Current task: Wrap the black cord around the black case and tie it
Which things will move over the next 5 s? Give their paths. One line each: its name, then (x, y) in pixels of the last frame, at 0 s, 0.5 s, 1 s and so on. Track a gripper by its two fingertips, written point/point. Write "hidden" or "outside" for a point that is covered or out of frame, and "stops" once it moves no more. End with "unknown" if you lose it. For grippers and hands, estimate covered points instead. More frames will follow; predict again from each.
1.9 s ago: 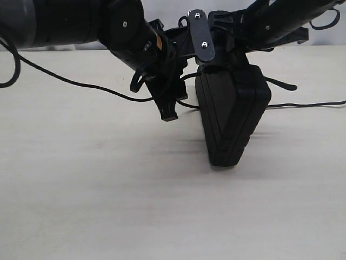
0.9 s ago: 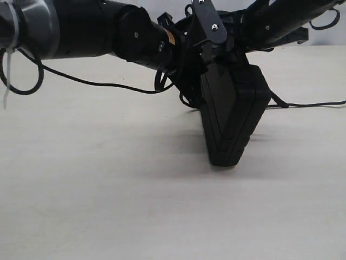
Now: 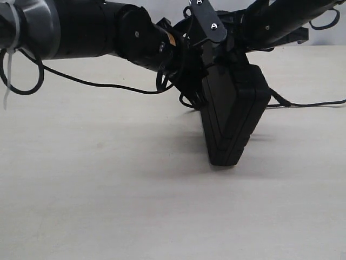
robot's left gripper: (205, 72)/(206, 74) (179, 55)/(191, 81) (181, 66)/(192, 90) (184, 76)/(194, 99) (191, 85)/(191, 86) (208, 89)/(208, 90) (208, 89)/(209, 90) (195, 80)/(207, 101) (177, 52)/(189, 69) (151, 18)/(151, 18) outside

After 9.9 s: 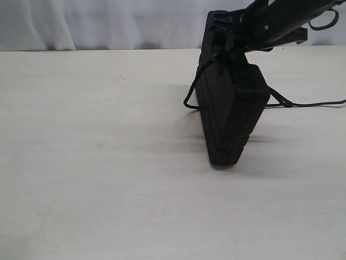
black case: (231, 96) (231, 96) (231, 96) (231, 96) (222, 101) (200, 113) (192, 131) (192, 135) stops
black cord: (254, 94) (254, 94) (254, 94) (254, 94) (247, 98) (230, 107) (214, 120) stops
robot's right gripper: (225, 46)/(238, 48) (225, 46)/(238, 48) (225, 46)/(238, 48) (225, 46)/(238, 48) (219, 47)/(231, 50) (166, 63)/(177, 66) (138, 123)/(146, 125) (126, 118)/(150, 117) (173, 121)/(193, 104) (176, 149)/(184, 124) (194, 143)/(195, 129)

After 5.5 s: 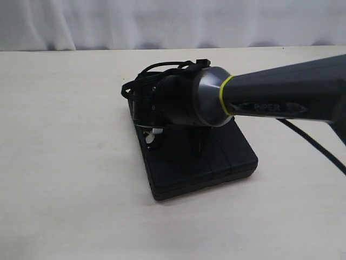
black cord: (221, 119) (222, 119) (223, 119) (223, 119) (223, 119) (222, 118) (219, 117) (212, 117) stops
robot's right gripper: (213, 113)/(214, 111) (211, 115)/(216, 89) (226, 95)/(246, 79) (292, 91)/(316, 96) (292, 96)/(306, 110) (285, 93)/(296, 105) (275, 96)/(276, 97) (255, 91)/(257, 91) (250, 101)/(252, 101) (247, 115)/(249, 115) (247, 118)/(249, 118)

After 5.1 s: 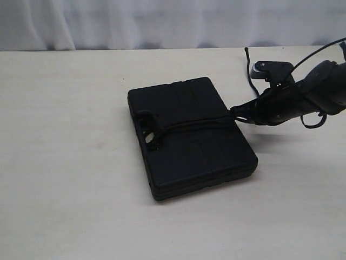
black cord: (211, 116) (211, 116) (211, 116) (211, 116) (211, 116) (211, 116) (211, 114) (207, 102) (201, 99) (203, 100) (206, 98)
robot's left gripper: outside outside outside (126, 81)/(134, 95) (200, 106)/(200, 132) (198, 111)/(199, 129) (198, 116)/(198, 117) (198, 108)/(198, 109) (182, 96)/(183, 97) (184, 97)/(184, 98) (193, 100)/(194, 100)
robot's right gripper: (247, 119)/(249, 119) (247, 123)/(249, 123) (248, 121)/(249, 121) (248, 121)/(250, 121) (248, 121)/(250, 120) (249, 120)/(250, 120) (249, 120)/(250, 120) (246, 121)/(248, 121) (210, 119)/(212, 119) (222, 88)/(223, 88) (215, 94)/(216, 94)

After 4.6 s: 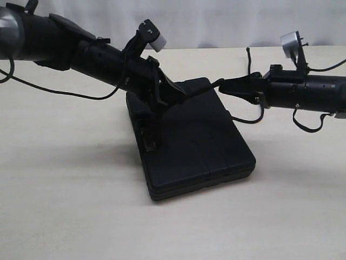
robot's left gripper: (186, 99)/(186, 100) (197, 96)/(197, 97) (199, 94)/(199, 94) (205, 96)/(205, 97) (206, 96)/(206, 97) (202, 97)/(203, 98) (202, 97)/(202, 98) (205, 96)/(206, 97) (205, 96)/(206, 96) (203, 92)/(204, 92) (200, 90)/(200, 90)
robot's right gripper: (218, 86)/(219, 86) (215, 94)/(216, 94) (208, 92)/(209, 92) (202, 93)/(203, 93) (202, 97)/(203, 97) (214, 103)/(215, 103) (211, 85)/(221, 89) (203, 86)/(212, 90) (210, 97)/(212, 97) (210, 103)/(216, 103) (236, 101)/(251, 99)

